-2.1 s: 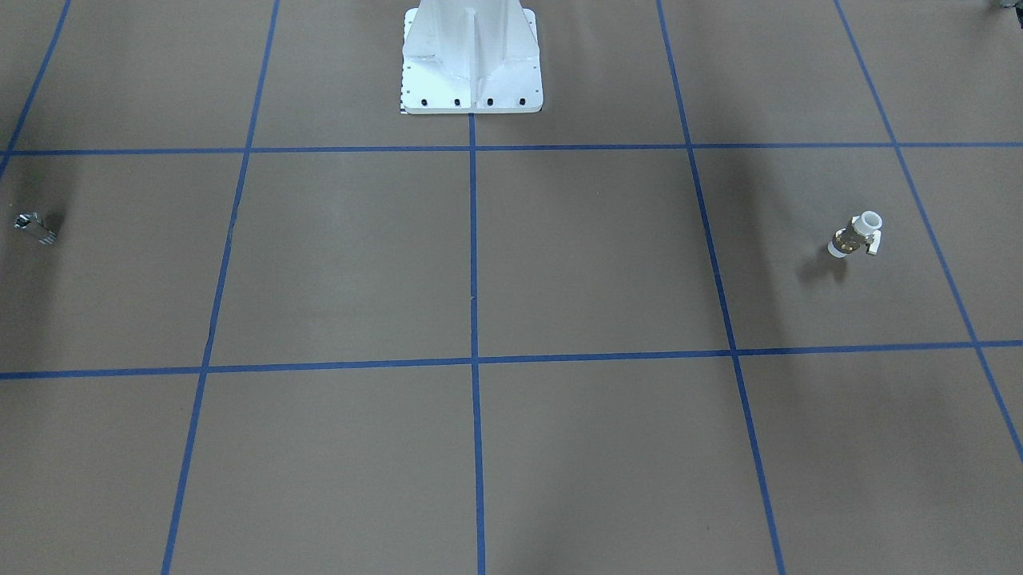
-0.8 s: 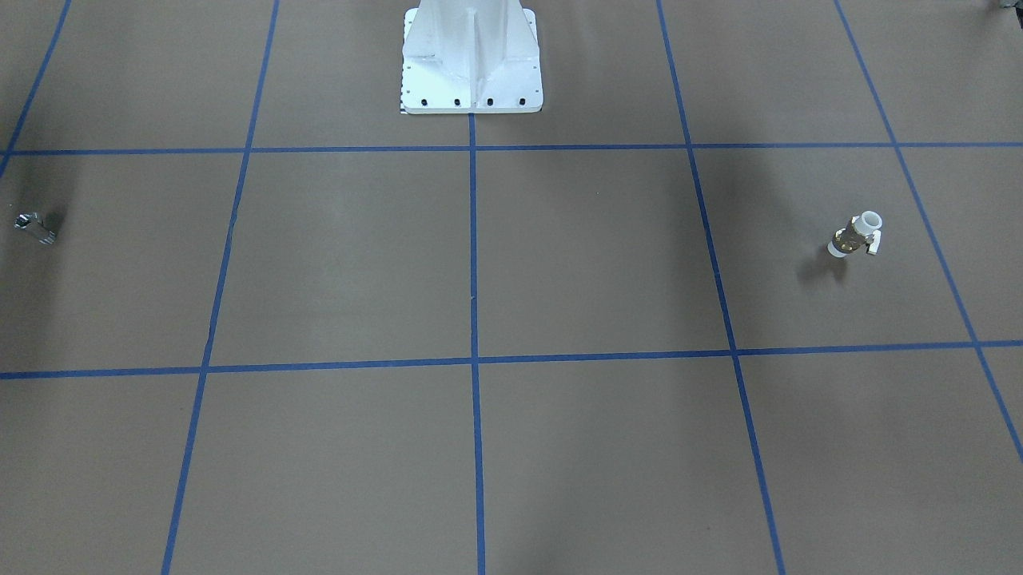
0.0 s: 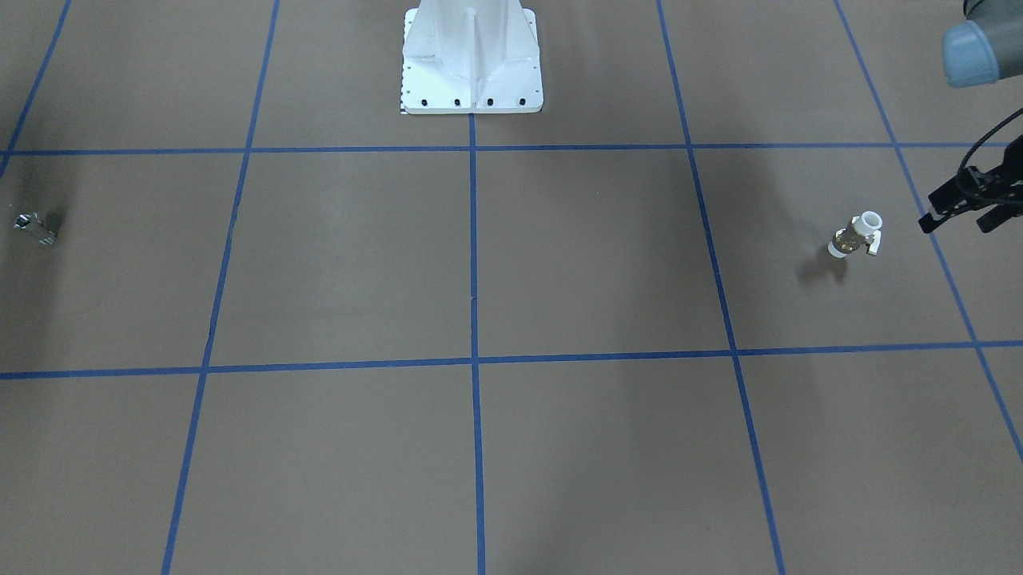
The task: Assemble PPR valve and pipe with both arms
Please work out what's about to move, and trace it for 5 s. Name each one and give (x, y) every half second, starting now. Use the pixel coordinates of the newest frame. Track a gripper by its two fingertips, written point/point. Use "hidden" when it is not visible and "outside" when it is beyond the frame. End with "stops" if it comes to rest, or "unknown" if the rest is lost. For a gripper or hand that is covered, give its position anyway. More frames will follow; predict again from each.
white and brass PPR valve: (855, 235) (855, 235) (855, 235) (855, 235) (855, 235) (855, 235) (855, 235) (855, 235) (849, 232) (838, 226) (746, 223)
robot's left gripper: (952, 230)/(897, 232) (916, 222)/(861, 228) (910, 219)/(856, 225) (898, 220)/(846, 226) (894, 221)/(842, 227) (892, 223)/(842, 230) (884, 226)/(844, 232) (880, 227)/(842, 232) (868, 230)/(844, 233) (853, 220)/(828, 222) (803, 204)/(774, 207)

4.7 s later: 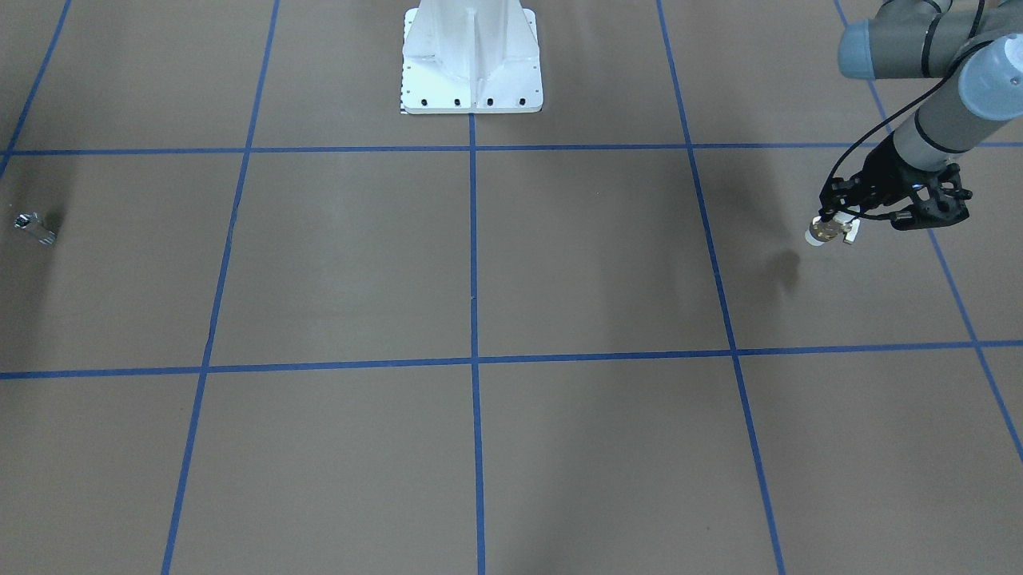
white and brass PPR valve: (833, 224) (688, 222) (556, 225) (511, 263) (476, 292) stops
robot's left gripper: (840, 214)/(815, 217) (744, 196)/(714, 200) (560, 223)/(528, 229) (500, 279)/(469, 283) (488, 285)/(459, 288) (488, 288)/(460, 291) (486, 285)/(458, 288) (486, 285)/(458, 287) (502, 285)/(444, 288) (511, 284)/(448, 286) (634, 280)/(571, 275)

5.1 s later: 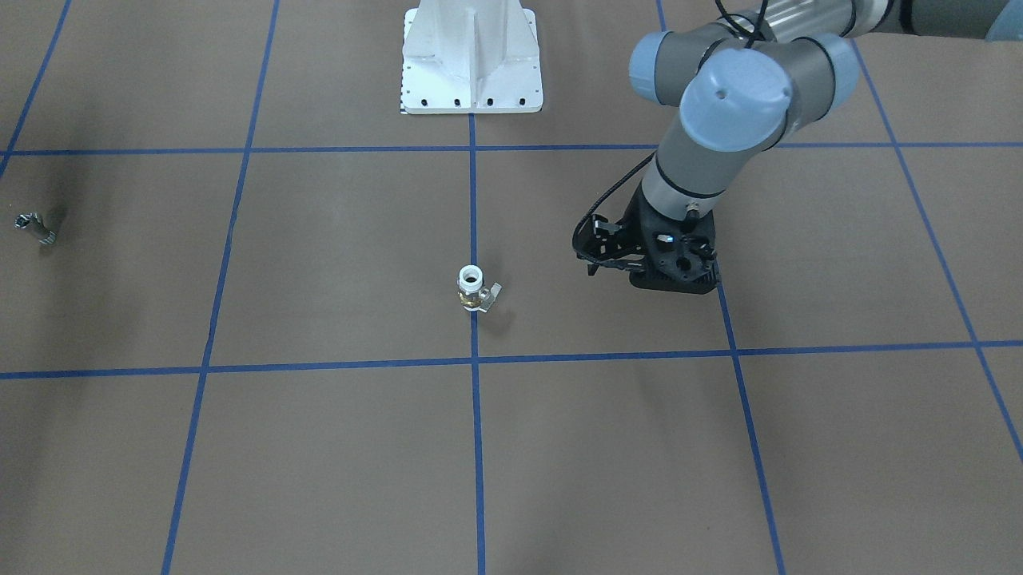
robot's left gripper: (654, 278)/(591, 271) (681, 269)/(617, 262) stops
robot's right gripper: outside (12, 213)/outside (40, 215)/outside (47, 216)/outside (54, 225)/outside (57, 228)/(1, 235) (51, 231)/(21, 235) (50, 231)/(22, 235) (53, 228)/(22, 233) stops

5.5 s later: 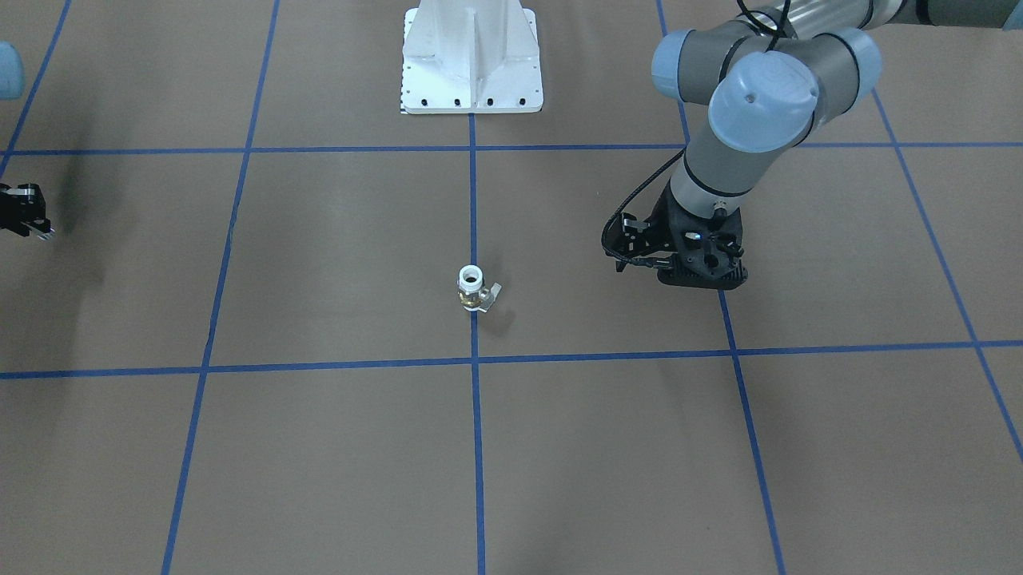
small metal pipe fitting: (34, 224) (103, 240) (173, 257) (263, 269) (396, 271) (472, 272) hidden hidden hidden hidden hidden
robot's left gripper: (683, 273)/(621, 268) (691, 273)/(629, 267) (739, 278)/(677, 266) (850, 286)/(785, 268) (881, 282)/(816, 262) stops
robot's right gripper: (45, 228)/(27, 231) (48, 251)/(29, 253) (144, 262)/(121, 261) (324, 279)/(302, 275) (433, 282)/(413, 279) (472, 271)/(453, 269) (478, 268)/(459, 266) stops

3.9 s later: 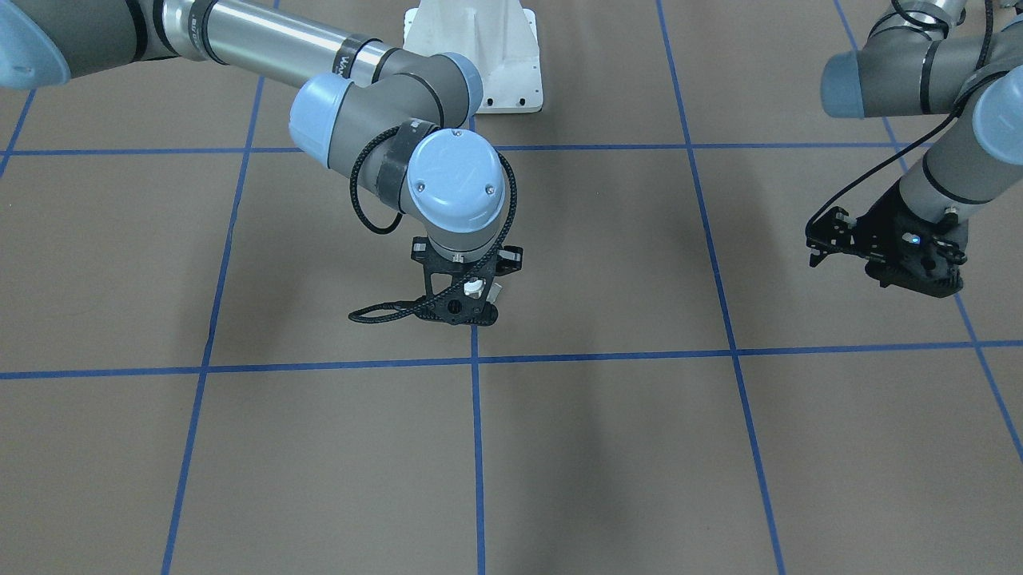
robot's right gripper: (481, 274)/(462, 272) (480, 274)/(462, 273) (480, 274)/(462, 272) (480, 273)/(462, 272) (479, 274)/(461, 272) (480, 274)/(462, 273) (479, 275)/(461, 274) (478, 276)/(461, 275) (481, 276)/(461, 275) (486, 275)/(455, 274) (508, 270)/(448, 267)

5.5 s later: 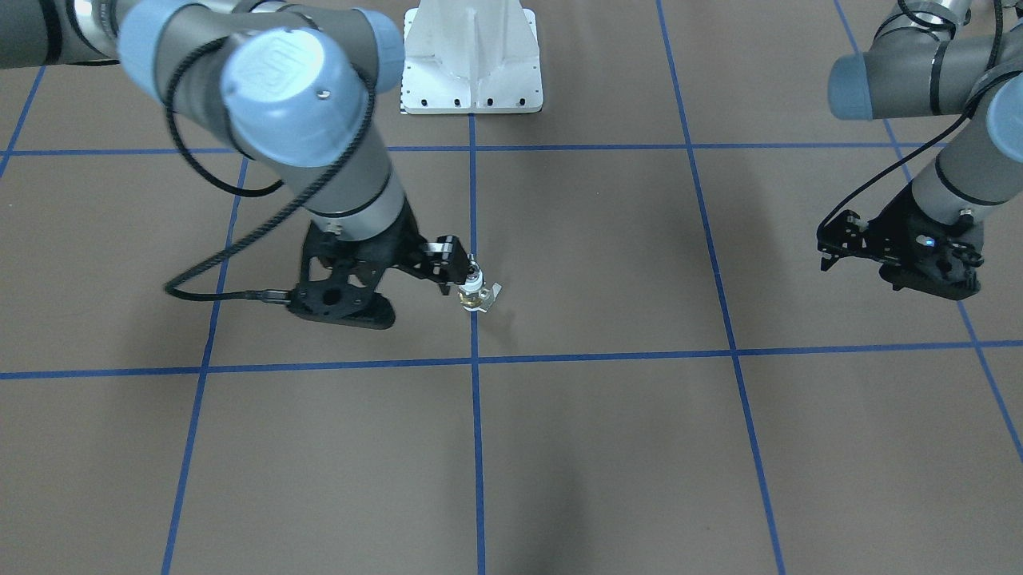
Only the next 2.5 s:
robot's left gripper: (894, 285)/(828, 267) outside/(963, 271) outside outside stops
robot's right gripper: (445, 287)/(372, 280) (140, 289)/(53, 295) outside outside outside outside

